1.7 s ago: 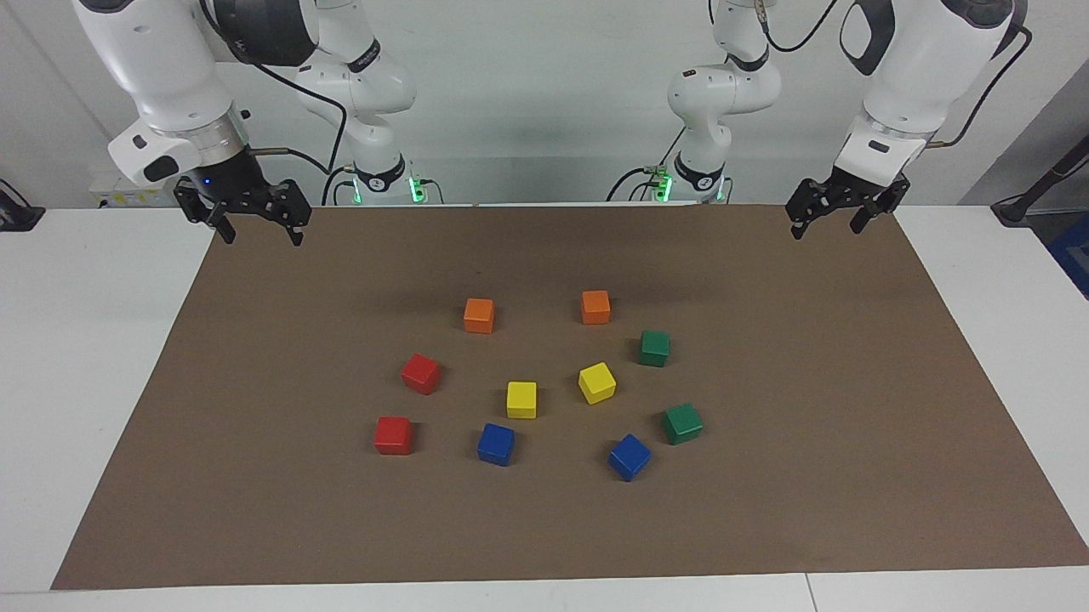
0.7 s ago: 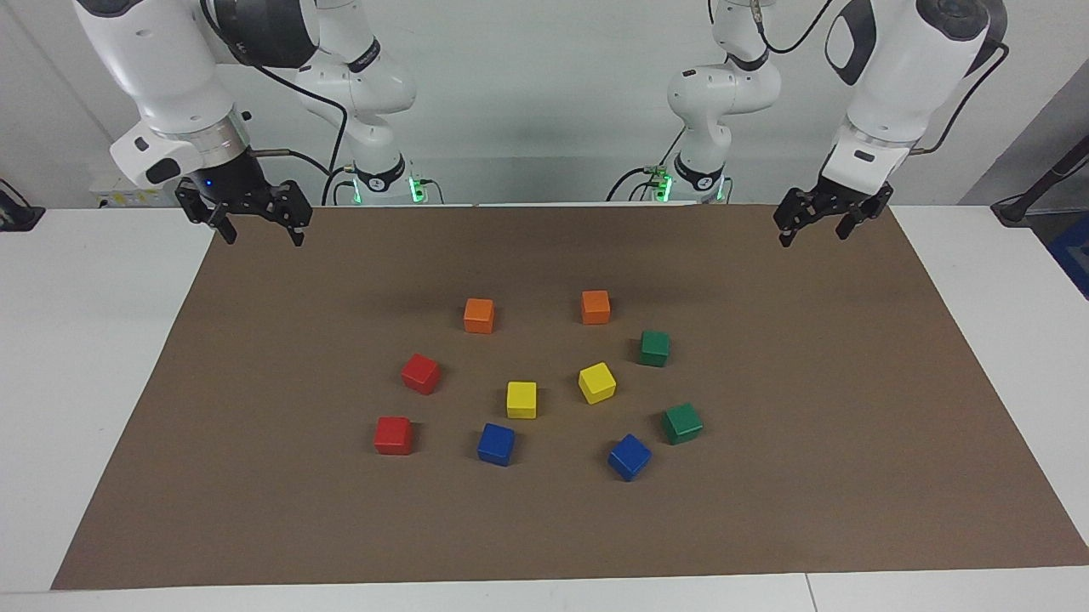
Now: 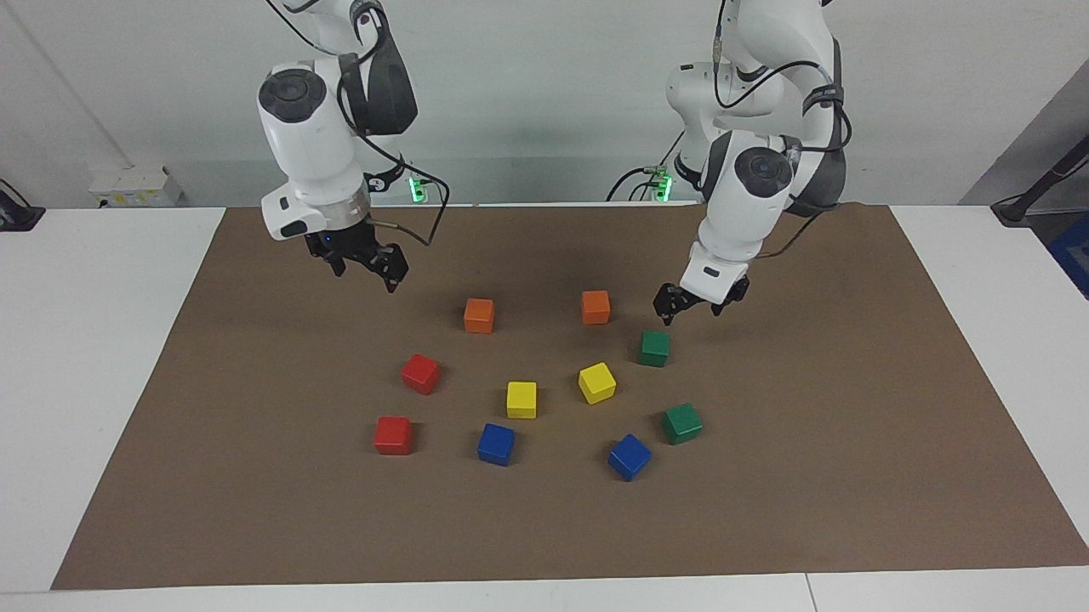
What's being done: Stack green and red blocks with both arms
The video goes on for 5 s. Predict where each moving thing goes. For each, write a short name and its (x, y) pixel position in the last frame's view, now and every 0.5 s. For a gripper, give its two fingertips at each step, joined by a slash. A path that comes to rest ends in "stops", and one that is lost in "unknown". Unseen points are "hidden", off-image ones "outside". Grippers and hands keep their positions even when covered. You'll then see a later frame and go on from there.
red cube: (420, 374) (420, 374) (420, 374) (420, 374) (420, 375) (390, 374) (335, 379) (321, 395) stops
green cube: (653, 348) (653, 348) (653, 348) (672, 347) (740, 351) (799, 364) (792, 372) stops
robot's left gripper: (668, 323)/(712, 314) (634, 351)/(677, 344) (639, 353)/(671, 348) (658, 349)/(683, 344) (775, 353)/(802, 351) (784, 372)/(811, 370) (781, 373)/(809, 370) (783, 378)/(828, 370) (676, 416)/(716, 396) (679, 434)/(718, 412) (667, 439)/(706, 418)
robot's right gripper: (341, 273)/(390, 288) (375, 329)/(418, 345) (395, 353)/(436, 368) (401, 366)/(442, 381) (409, 376)/(435, 386) (401, 376)/(425, 386) (312, 378)/(339, 385) (311, 401)/(338, 405) (299, 390)/(347, 396) (347, 388)/(400, 395) (359, 425)/(411, 429)

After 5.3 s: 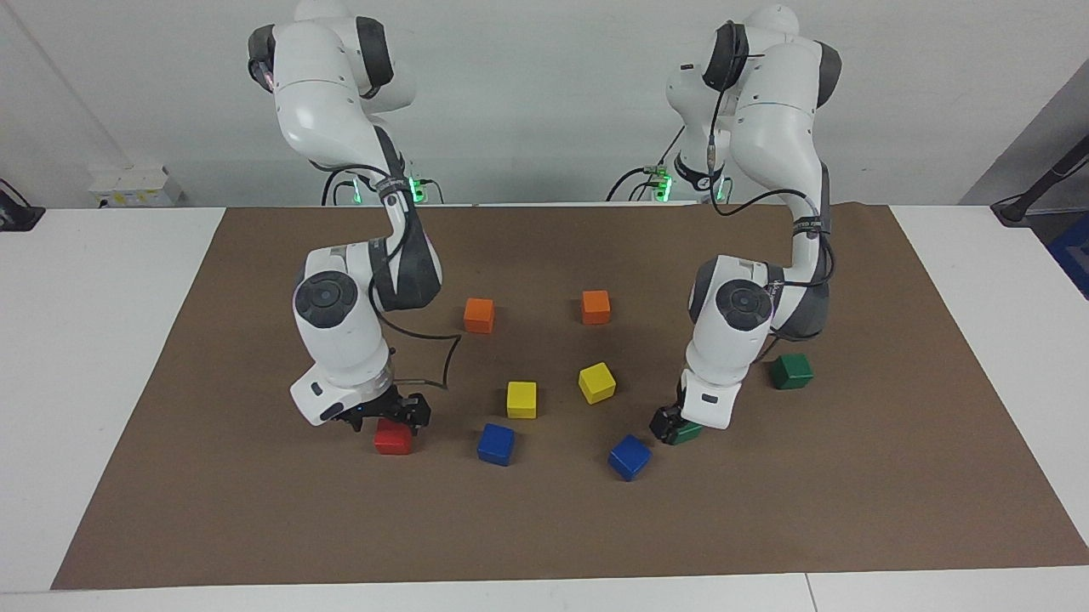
red cube: (393, 435) (393, 435) (393, 435) (393, 435) (370, 424) (316, 386) stops
green cube: (682, 425) (744, 383) (815, 354) (808, 357) stops
robot's left gripper: (672, 433)/(697, 419) (728, 391)/(754, 382) (801, 357)/(829, 354) (789, 365)/(815, 362) (789, 364)/(814, 361) (782, 365)/(821, 360) (811, 322)/(859, 316) (822, 266)/(875, 260) (812, 263)/(864, 258) (813, 251)/(866, 246) (810, 251)/(864, 246)
robot's right gripper: (361, 436)/(413, 438) (364, 448)/(416, 447) (371, 449)/(417, 449) (379, 448)/(408, 447) (335, 420)/(366, 422) (294, 396)/(325, 398) (299, 404)/(328, 406) (302, 402)/(331, 405) (297, 399)/(336, 404) (276, 367)/(329, 374) (243, 272)/(306, 271)

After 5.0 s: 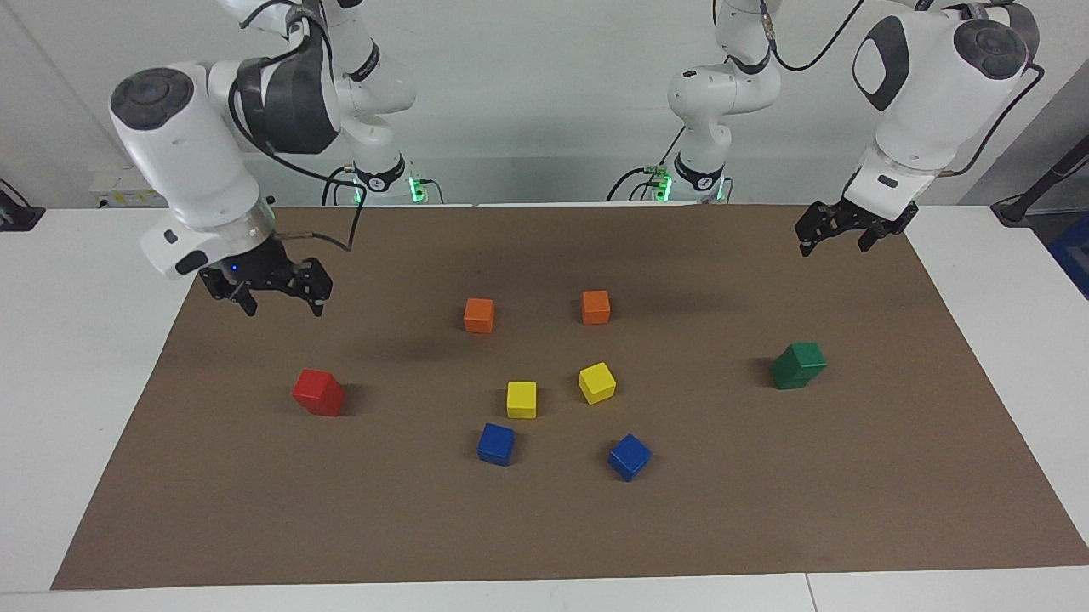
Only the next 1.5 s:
robot's right gripper: (243, 274)/(306, 274) (242, 237)/(305, 237) stops

